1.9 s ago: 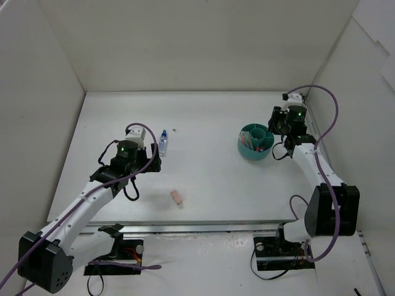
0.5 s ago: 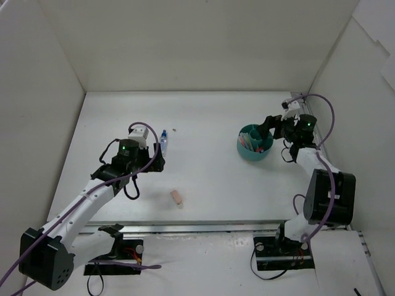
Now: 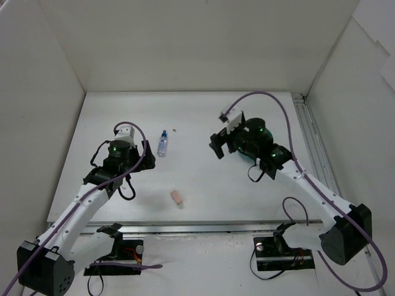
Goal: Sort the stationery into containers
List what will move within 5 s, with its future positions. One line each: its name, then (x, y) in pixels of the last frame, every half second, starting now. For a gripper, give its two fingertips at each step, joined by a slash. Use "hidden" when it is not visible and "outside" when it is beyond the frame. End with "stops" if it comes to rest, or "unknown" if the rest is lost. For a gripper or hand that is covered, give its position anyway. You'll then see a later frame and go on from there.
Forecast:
teal round organizer: (255, 142) (255, 142) (255, 142) (255, 142) (255, 142) (254, 143) (254, 143) (253, 143) (253, 143) (250, 142) (245, 144)
pink eraser: (177, 198) hidden hidden hidden (272, 134) (269, 134) (266, 134) (262, 132) (261, 131) (256, 129) (254, 134)
robot's left gripper: (133, 161)/(154, 158) (121, 172)/(142, 166) (120, 175)/(140, 168) (122, 173)/(142, 167) (132, 159)/(153, 156) (138, 151)/(158, 149) (141, 150)/(161, 149) (147, 143)/(166, 143) (149, 143)/(168, 143) stops
robot's right gripper: (210, 144)/(226, 130) (168, 205)/(178, 185) (175, 199)/(177, 196) (196, 160)/(199, 158) (263, 125)/(267, 125) (266, 127)/(269, 126) (262, 131)/(268, 130) (263, 129)/(265, 129) (261, 129)/(264, 128) (257, 128)/(259, 127) (253, 131)/(263, 126)

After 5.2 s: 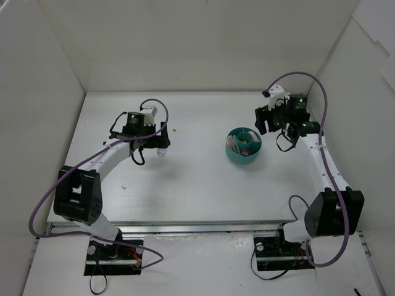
clear bottle with blue cap: (163, 144) (163, 144) (163, 141) (185, 127) (210, 125) (217, 127) (236, 116) (246, 118) (242, 124) (238, 129) (237, 133)
robot's left gripper: (152, 142)/(170, 143) (156, 140)/(173, 140) (162, 141)/(166, 141) (183, 124)/(186, 126) (214, 121)/(217, 125) (218, 123)/(221, 127) (202, 117)/(215, 132) (144, 139)/(166, 141) (134, 145)/(156, 145) (134, 148)/(156, 147) (131, 148)/(154, 148)
robot's right gripper: (255, 124)/(267, 118) (253, 124)/(273, 117) (256, 126)/(277, 121) (249, 126)/(268, 123) (218, 121)/(232, 118) (215, 117)/(217, 117) (229, 108)/(232, 108) (247, 107)/(250, 106) (240, 110)/(243, 109) (237, 118)/(240, 117) (231, 119)/(250, 114)

